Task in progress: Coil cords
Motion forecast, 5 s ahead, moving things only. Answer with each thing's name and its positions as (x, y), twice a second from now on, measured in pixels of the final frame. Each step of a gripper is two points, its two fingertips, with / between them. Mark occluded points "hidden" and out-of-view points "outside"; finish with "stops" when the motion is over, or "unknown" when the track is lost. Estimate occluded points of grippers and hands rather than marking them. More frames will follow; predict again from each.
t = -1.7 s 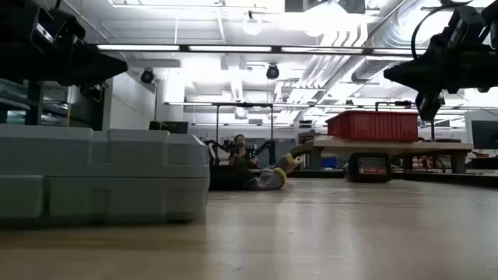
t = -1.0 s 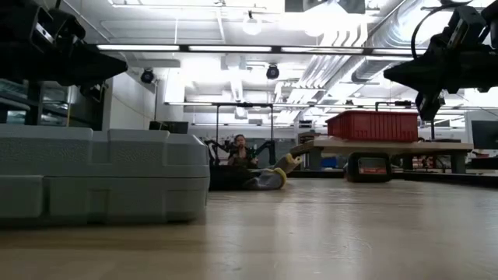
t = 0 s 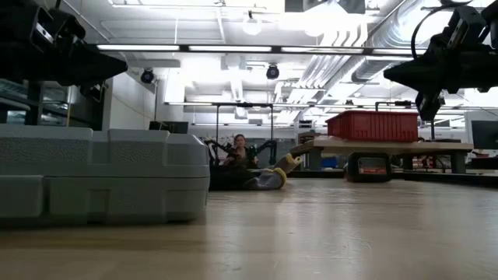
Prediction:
robot's left gripper: (129, 68)/(129, 67) (129, 67)/(129, 67) outside (214, 6)/(214, 5) (210, 34)/(210, 34) (133, 121)/(140, 120) (124, 143)/(141, 141) (125, 161)/(142, 160) (124, 157)/(139, 157) (125, 169)/(141, 170) (150, 171)/(167, 168)
robot's right gripper: (383, 74)/(383, 74) (383, 74)/(383, 74) (383, 74)/(383, 74) (383, 74)/(383, 74) outside (305, 33)/(305, 33) (290, 56)/(296, 61) stops

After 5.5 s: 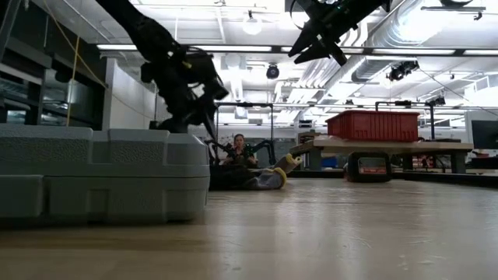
wire spool: hidden hidden hidden hidden hidden (207, 136) hidden hidden hidden hidden (244, 4)
black cord: hidden hidden hidden hidden hidden (207, 136) hidden hidden (272, 25) (274, 26) (268, 20)
robot's left gripper: (199, 152)/(216, 140) (193, 143)/(203, 133) (186, 163)/(198, 153) (186, 166)/(195, 159) (184, 177)/(193, 171) (211, 126)/(213, 123) (236, 19)/(237, 15) outside outside outside (246, 5)/outside
robot's right gripper: (290, 55)/(295, 61) (288, 50)/(292, 57) (288, 50)/(292, 57) (288, 50)/(292, 56) (288, 50)/(292, 57) (285, 44)/(288, 51) (273, 16)/(275, 25) outside/(262, 4) outside/(265, 4) outside outside

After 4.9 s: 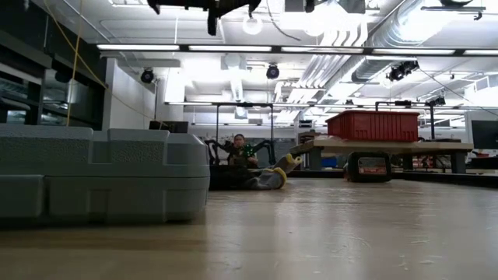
wire spool: (244, 2) (239, 21) (281, 147) (276, 170) (268, 173) stops
black cord: (272, 20) (243, 19) (282, 143) (283, 150) (278, 113) (239, 103) (216, 100) (250, 114) (307, 108) (315, 105) (327, 113)
robot's left gripper: (248, 2)/outside (235, 36)/(237, 25) (220, 53)/(223, 44) (228, 89)/(231, 77) (231, 141)/(237, 129) (218, 156)/(225, 146) (207, 112)/(214, 103) (173, 129)/(181, 123) (244, 142)/(251, 134) (261, 168)/(271, 161) (263, 172)/(274, 166)

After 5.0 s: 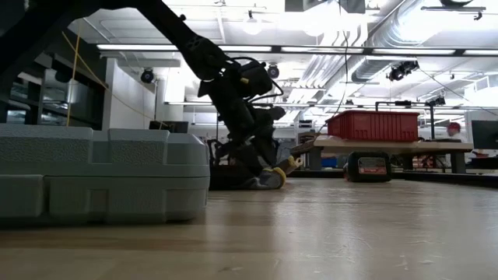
wire spool: (266, 173) (266, 172) (273, 160) (271, 150) (271, 147) (272, 147) (272, 132) (268, 60) (263, 7) hidden (300, 163)
black cord: (327, 113) (321, 110) (330, 119) (326, 152) (333, 164) (342, 169) (352, 172) (355, 164) (347, 158) (360, 166) (353, 156)
robot's left gripper: (263, 172)/(274, 166) (268, 169)/(269, 169) (277, 143)/(277, 143) (281, 128)/(281, 128) (281, 128)/(281, 128) (281, 127)/(281, 127) (284, 120)/(284, 120) (274, 32)/(274, 32) (255, 47)/(255, 47) (278, 10)/(278, 10) outside
robot's right gripper: outside outside outside outside (357, 36)/(357, 36) (379, 111)/(379, 111) (355, 114)/(357, 124) (336, 67)/(337, 75) (316, 6)/(317, 21) outside/(317, 17) outside/(301, 6)

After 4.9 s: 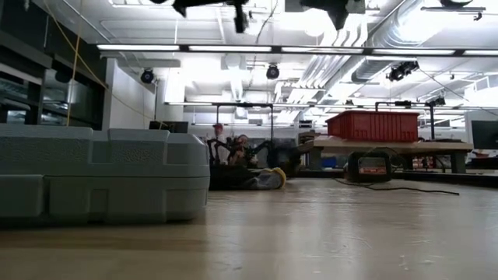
wire spool: (285, 159) (362, 175) (370, 175) (375, 176) (372, 176) (371, 176) (371, 176) (331, 171) (319, 172) (339, 175) (353, 165)
black cord: (350, 159) (366, 144) (346, 144) (331, 144) (328, 146) (327, 148) (331, 148) (331, 148) (331, 167) (333, 170) (342, 173)
robot's left gripper: outside outside outside outside outside outside outside (231, 8)/outside (206, 86)/(213, 75) (197, 132)/(204, 119) (221, 119)/(224, 103)
robot's right gripper: outside/(302, 4) outside/(302, 3) outside/(303, 8) (333, 84)/(326, 98) (324, 143)/(326, 150) (311, 147)/(314, 154) (311, 132)/(311, 132) (314, 49)/(314, 49) outside outside outside

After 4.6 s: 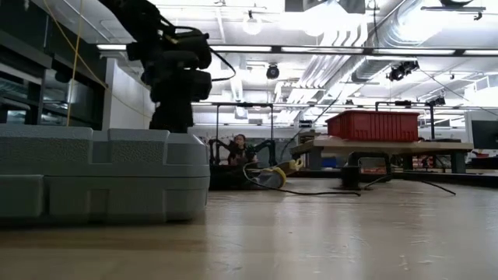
wire spool: (350, 177) (354, 160) (349, 158) (333, 172) stops
black cord: (335, 167) (345, 175) (351, 179) (352, 179) (347, 184) (360, 188) (364, 189) stops
robot's left gripper: (187, 139)/(193, 125) (222, 115)/(225, 99) (244, 80)/(248, 68) (220, 8)/outside (229, 29)/(231, 13) (249, 44)/(253, 28) (269, 73)/(276, 59) (307, 135)/(318, 123) (319, 114)/(321, 112) (267, 44)/(267, 44) (243, 49)/(243, 49)
robot's right gripper: outside outside outside outside (316, 89)/(316, 89) (357, 156)/(359, 158) (370, 83)/(384, 93) (360, 36)/(377, 59) (362, 60)/(368, 64) (347, 140)/(347, 140) (328, 167)/(328, 167)

